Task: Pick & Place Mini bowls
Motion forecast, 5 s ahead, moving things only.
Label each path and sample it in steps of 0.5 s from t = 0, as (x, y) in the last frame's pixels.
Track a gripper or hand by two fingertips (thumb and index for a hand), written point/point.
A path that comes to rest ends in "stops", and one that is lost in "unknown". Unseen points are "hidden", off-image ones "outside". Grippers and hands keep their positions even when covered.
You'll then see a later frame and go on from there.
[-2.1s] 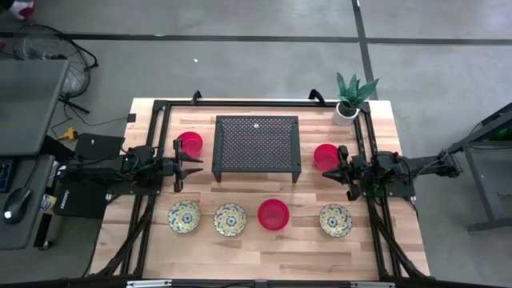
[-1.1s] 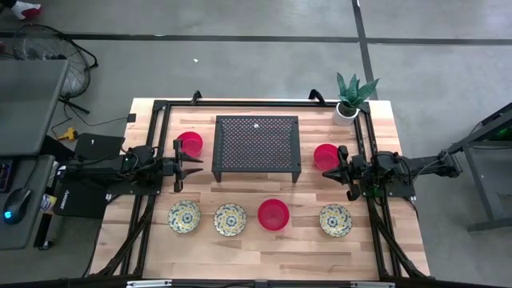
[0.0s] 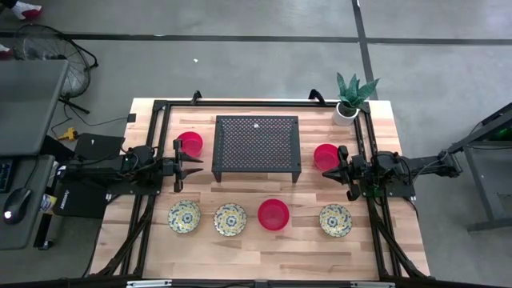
robot's left gripper: (204, 164)/(204, 170) (204, 164)/(204, 170) (204, 164)/(204, 170) (203, 162)/(202, 169) (197, 156)/(196, 163) (197, 156)/(196, 162) (197, 156)/(196, 162) (197, 152)/(196, 159) (193, 149)/(192, 156) (186, 136)/(188, 143) (184, 132)/(187, 138)

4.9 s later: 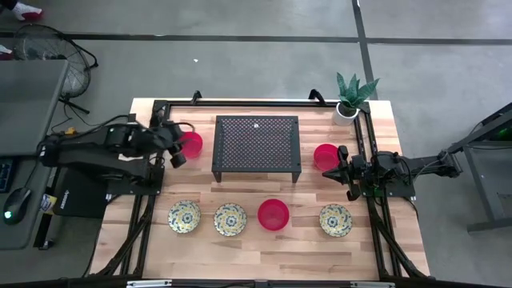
red plastic bowl: (190, 145) (190, 145) (190, 145) (189, 145) (189, 145) (189, 145) (189, 145) (189, 149) (190, 149) (191, 140) (194, 128)
human hand: outside outside outside outside (187, 286)/(178, 282) (188, 286)/(175, 281) (185, 286)/(171, 281) (184, 286)/(170, 281) (183, 286)/(168, 280) (176, 286)/(161, 278) (168, 286)/(153, 277)
robot's left gripper: (185, 132)/(188, 138) (176, 135)/(180, 140) (172, 134)/(176, 138) (175, 134)/(179, 138) (180, 131)/(185, 136) (176, 134)/(183, 140) (174, 142)/(181, 146) (176, 143)/(179, 145) (178, 143)/(178, 143) (177, 132)/(177, 132) (182, 121)/(182, 121)

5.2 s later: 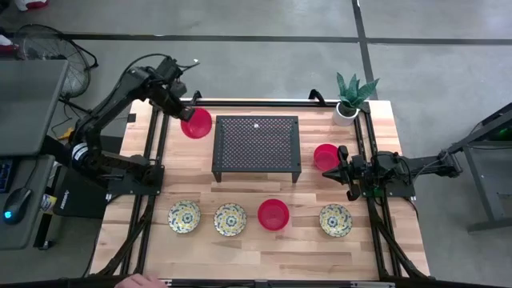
red plastic bowl: (196, 123) (205, 121) (218, 121) (228, 126) (232, 132) (240, 133) stops
human hand: (166, 286)/(150, 277) (174, 286)/(160, 280) (202, 286)/(189, 281) (224, 286)/(212, 282) outside (258, 286)/(250, 285) (261, 286)/(252, 285) (263, 286)/(252, 284) (263, 286)/(250, 283) (264, 286)/(249, 282) (265, 284)/(248, 279)
robot's left gripper: (184, 116)/(184, 116) (192, 114)/(192, 114) (207, 113)/(207, 113) (218, 118)/(218, 118) (222, 121)/(222, 121) (231, 121)/(231, 121) stops

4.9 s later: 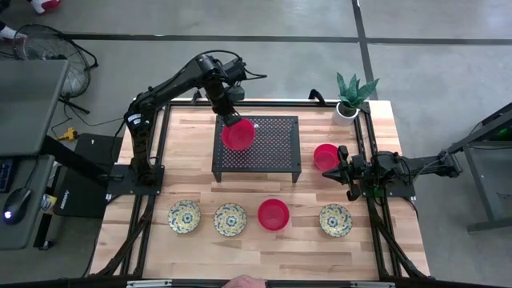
robot's left gripper: (229, 122)/(229, 122) (229, 122)/(229, 122) (230, 123)/(230, 123) (230, 123)/(230, 123) (229, 120)/(230, 125) (223, 111)/(224, 117) (219, 114)/(221, 121) (184, 155)/(187, 162) (166, 179)/(169, 186) (172, 193)/(175, 198) (171, 199)/(175, 204)

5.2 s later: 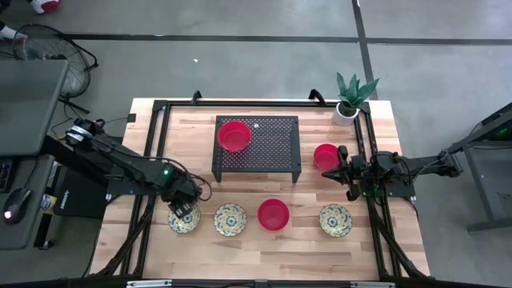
blue and yellow patterned bowl: (184, 217) (184, 217) (184, 217) (186, 218) (188, 220) (194, 216) (203, 213) (216, 213) (224, 216) (227, 213) (227, 210)
robot's left gripper: (171, 198)/(175, 204) (175, 201)/(178, 206) (174, 203)/(177, 208) (177, 206)/(178, 206) (180, 207)/(180, 207) (185, 204)/(185, 204) (193, 201)/(193, 201) (205, 203)/(205, 203) (213, 205)/(213, 205) (215, 204)/(215, 204) (221, 197)/(221, 197)
robot's right gripper: (322, 175)/(322, 175) (322, 175)/(322, 175) (322, 175)/(322, 175) (322, 175)/(322, 175) (322, 175)/(322, 175) (322, 175)/(322, 175) (321, 169)/(321, 169) (328, 158)/(328, 158) (328, 161)/(328, 161) (305, 168)/(305, 168) (276, 194)/(276, 194)

